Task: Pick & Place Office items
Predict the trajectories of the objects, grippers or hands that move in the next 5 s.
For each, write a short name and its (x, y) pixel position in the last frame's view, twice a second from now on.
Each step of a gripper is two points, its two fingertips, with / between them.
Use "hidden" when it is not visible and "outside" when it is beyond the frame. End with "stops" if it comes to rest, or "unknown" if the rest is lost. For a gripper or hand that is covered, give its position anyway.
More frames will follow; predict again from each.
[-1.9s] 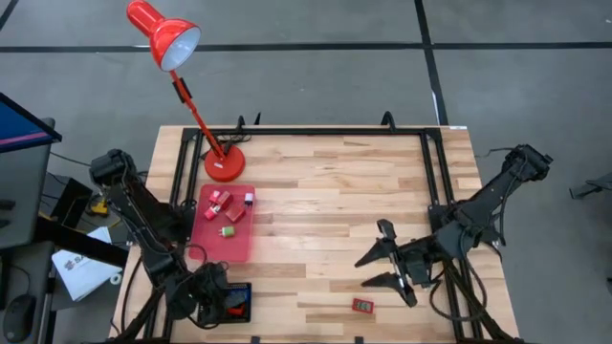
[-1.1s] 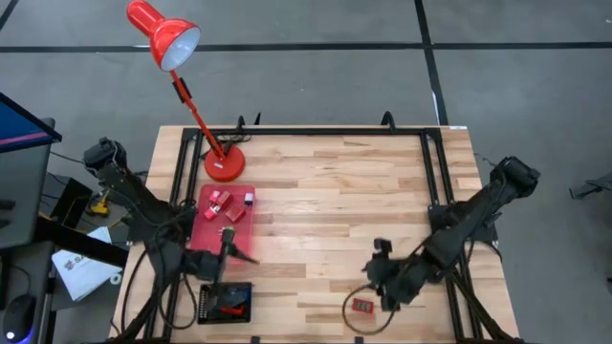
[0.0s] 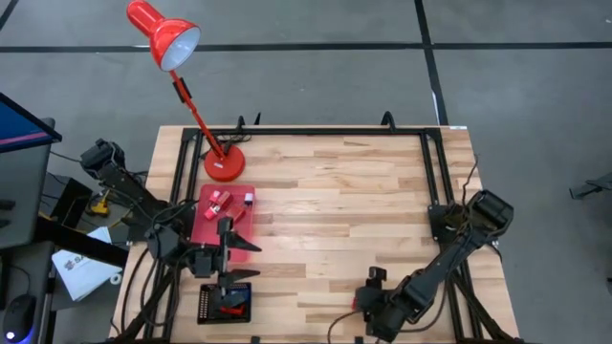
small red box: (362, 306) hidden (368, 304) (362, 291) (347, 271) (331, 263) (320, 260) (309, 257) (297, 254) (285, 253) (254, 277)
robot's left gripper: (261, 252)/(260, 273) (261, 252)/(260, 273) (261, 252)/(260, 273) (262, 253)/(260, 274) (289, 243)/(289, 261) (312, 260)/(310, 275) (314, 262)/(311, 274) (314, 262)/(312, 270) (311, 260)/(311, 263) (283, 250)/(284, 252) (253, 271)/(253, 275)
robot's right gripper: (358, 308)/(359, 292) (363, 312)/(365, 297) (368, 315)/(371, 299) (371, 306)/(373, 295) (348, 278)/(349, 266) (333, 267)/(332, 254) (322, 268)/(320, 255) (317, 268)/(314, 256) (316, 267)/(314, 257) (329, 261)/(326, 244) (338, 268)/(336, 250)

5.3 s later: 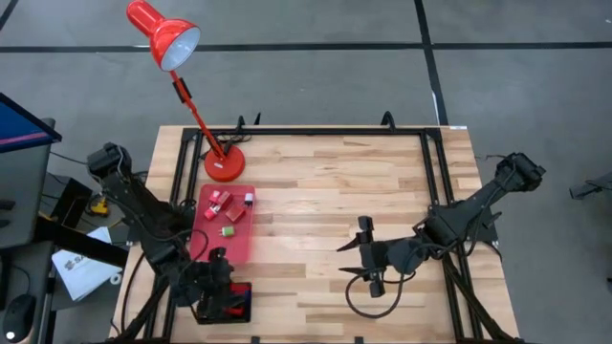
small red box: (238, 290) (227, 295) (217, 300) stops
robot's left gripper: (236, 288)/(236, 292) (209, 299)/(209, 303) (209, 292)/(210, 307) (234, 261)/(234, 276) (259, 238)/(255, 248) (242, 229)/(239, 237) (245, 229)/(243, 236) (244, 237)/(240, 244) (245, 231)/(242, 238) (249, 214)/(247, 222) (244, 208)/(243, 216)
robot's right gripper: (339, 268)/(336, 251) (339, 266)/(337, 250) (339, 267)/(337, 250) (354, 271)/(352, 255) (358, 277)/(355, 259) (358, 276)/(357, 259) (352, 274)/(349, 260) (343, 229)/(339, 217) (373, 220)/(370, 209) (387, 221)/(384, 210) (389, 229)/(386, 218)

